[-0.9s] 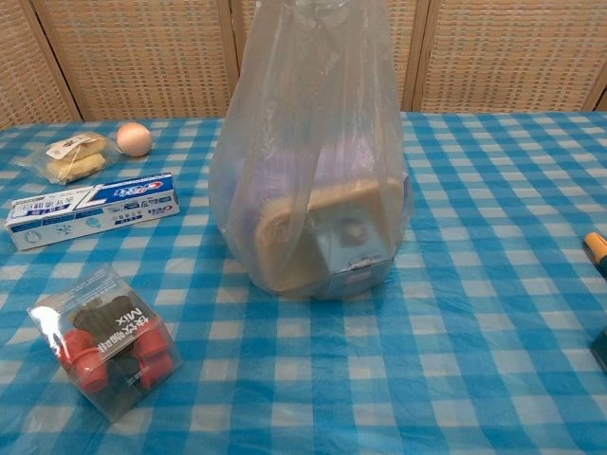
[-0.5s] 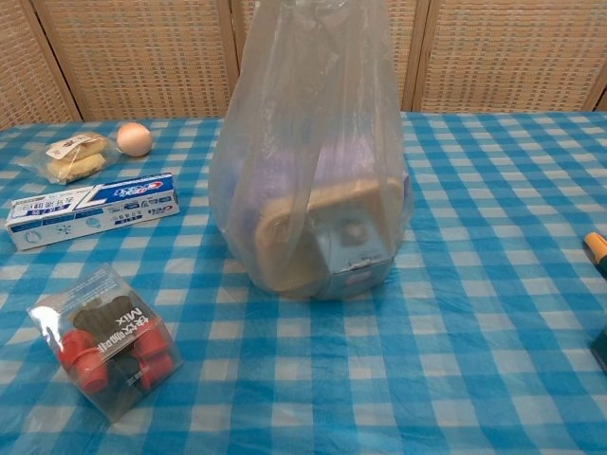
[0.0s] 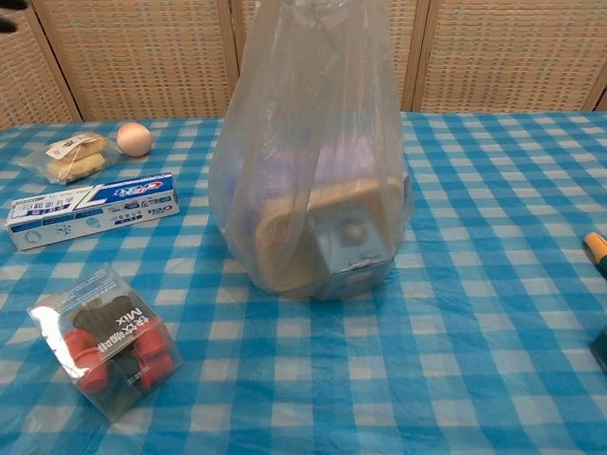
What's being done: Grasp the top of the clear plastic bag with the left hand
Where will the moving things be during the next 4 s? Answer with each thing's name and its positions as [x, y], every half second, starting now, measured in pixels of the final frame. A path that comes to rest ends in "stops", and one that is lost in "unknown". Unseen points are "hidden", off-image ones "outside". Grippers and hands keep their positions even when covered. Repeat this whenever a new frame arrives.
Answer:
clear plastic bag with groceries: [313, 158] [312, 157] [311, 158] [317, 158] [333, 155] [339, 152] [338, 152] [329, 152] [315, 148]

